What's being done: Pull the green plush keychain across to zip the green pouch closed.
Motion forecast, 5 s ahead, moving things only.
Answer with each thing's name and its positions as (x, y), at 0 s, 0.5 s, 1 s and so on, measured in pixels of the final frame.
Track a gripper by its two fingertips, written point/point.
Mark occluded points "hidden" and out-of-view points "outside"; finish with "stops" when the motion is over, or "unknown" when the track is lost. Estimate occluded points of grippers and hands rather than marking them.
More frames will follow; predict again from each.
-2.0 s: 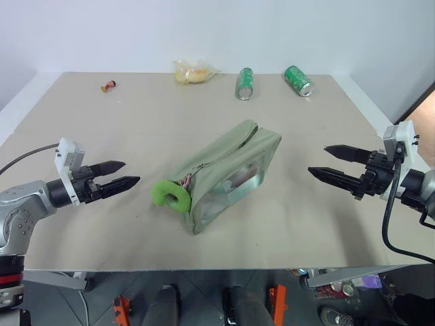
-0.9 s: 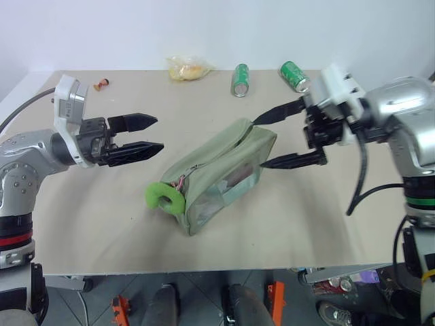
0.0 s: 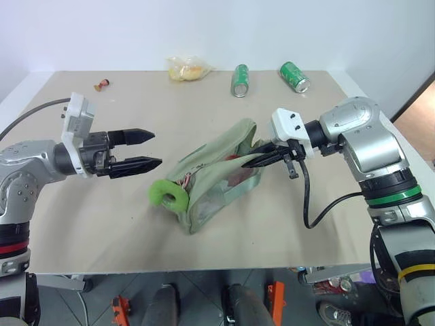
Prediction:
green pouch with clear window: (215, 174) (218, 139) (215, 131) (210, 143) (205, 156) stops
green plush keychain: (169, 194) (168, 120) (161, 97) (151, 117) (141, 137) (139, 137) (139, 137) (139, 137) (139, 137) (141, 134) (141, 132)
left gripper: (155, 135)/(162, 161) (137, 131)/(148, 153) (128, 130)/(139, 150) (127, 131)/(139, 150) (127, 132)/(139, 151) (137, 112)/(148, 136) (145, 120)/(154, 143) (116, 128)/(131, 139) (127, 134)/(141, 144) (141, 135)/(147, 141) (143, 134)/(145, 139)
right gripper: (245, 156)/(241, 166) (245, 132)/(240, 139) (247, 117)/(243, 125) (256, 105)/(252, 119) (265, 92)/(262, 113) (268, 149)/(264, 166) (254, 147)/(249, 162) (252, 155)/(249, 160) (252, 157)/(249, 161) stops

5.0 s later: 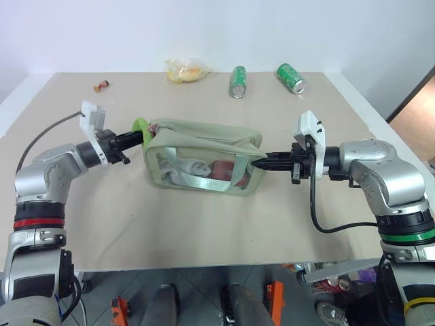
green plush keychain: (141, 132) (160, 92) (188, 108) (199, 121) (203, 126) (202, 127) (201, 129) (203, 128) stops
left gripper: (143, 134)/(145, 139) (158, 88)/(160, 92) (174, 89)/(179, 103) (170, 85)/(180, 109) (133, 96)/(144, 122) (148, 138)/(155, 154) (157, 149)/(160, 153) stops
right gripper: (254, 159)/(251, 164) (254, 158)/(251, 163) (253, 158)/(250, 163) (253, 159)/(249, 163) (251, 160)/(248, 164) (251, 160)/(247, 164) (252, 157)/(248, 164) (258, 132)/(251, 148) (251, 84)/(241, 103) (215, 98)/(208, 115) (207, 111)/(201, 126)

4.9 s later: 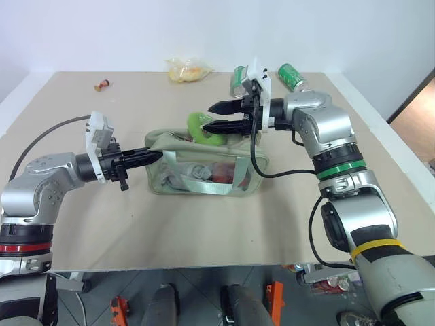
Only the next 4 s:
green plush keychain: (205, 129) (205, 128) (216, 113) (248, 116) (286, 142) (276, 179) (271, 187) (268, 183) (265, 181)
left gripper: (160, 151)/(163, 154) (160, 151)/(163, 154) (160, 151)/(164, 154) (162, 151)/(165, 154) (162, 153)/(166, 156) (162, 153)/(166, 157) (164, 154)/(167, 157) (159, 147)/(167, 157) (140, 150)/(150, 166)
right gripper: (207, 110)/(201, 127) (205, 113)/(200, 122) (224, 98)/(221, 104) (261, 103)/(258, 108) (296, 132)/(294, 136) (280, 172)/(279, 175) (273, 181)/(273, 184) (274, 169)/(270, 179) (304, 143)/(297, 157)

